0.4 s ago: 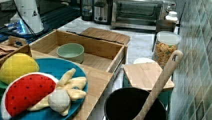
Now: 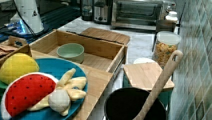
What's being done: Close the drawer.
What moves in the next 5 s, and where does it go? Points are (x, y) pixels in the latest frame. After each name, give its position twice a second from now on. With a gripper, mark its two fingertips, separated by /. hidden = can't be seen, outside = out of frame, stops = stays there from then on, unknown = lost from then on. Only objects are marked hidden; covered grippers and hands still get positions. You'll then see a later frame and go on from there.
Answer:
wooden drawer: (79, 54) (79, 54) (79, 54) (79, 54) (79, 54) (79, 54) (79, 54) (79, 54) (79, 54) (76, 57) (71, 61)
light green bowl: (71, 54) (71, 54) (71, 54) (71, 54) (71, 54) (71, 54) (71, 54) (71, 54) (71, 54) (67, 57) (61, 61)
black robot gripper: outside outside (109, 14)/(110, 12) (110, 18)/(111, 16) (111, 24)/(112, 22) (111, 30)/(112, 28) (108, 35)/(109, 33) (105, 39)/(106, 37) (104, 43)/(105, 41) (100, 47)/(100, 45) (93, 51)/(94, 49)

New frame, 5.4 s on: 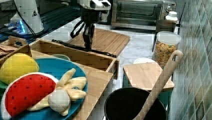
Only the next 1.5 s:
wooden drawer: (67, 65) (57, 75) (55, 78) (55, 78)
black robot gripper: (88, 54)/(89, 52) (79, 65)/(80, 63) (78, 67)/(79, 65) (79, 67)/(80, 65)

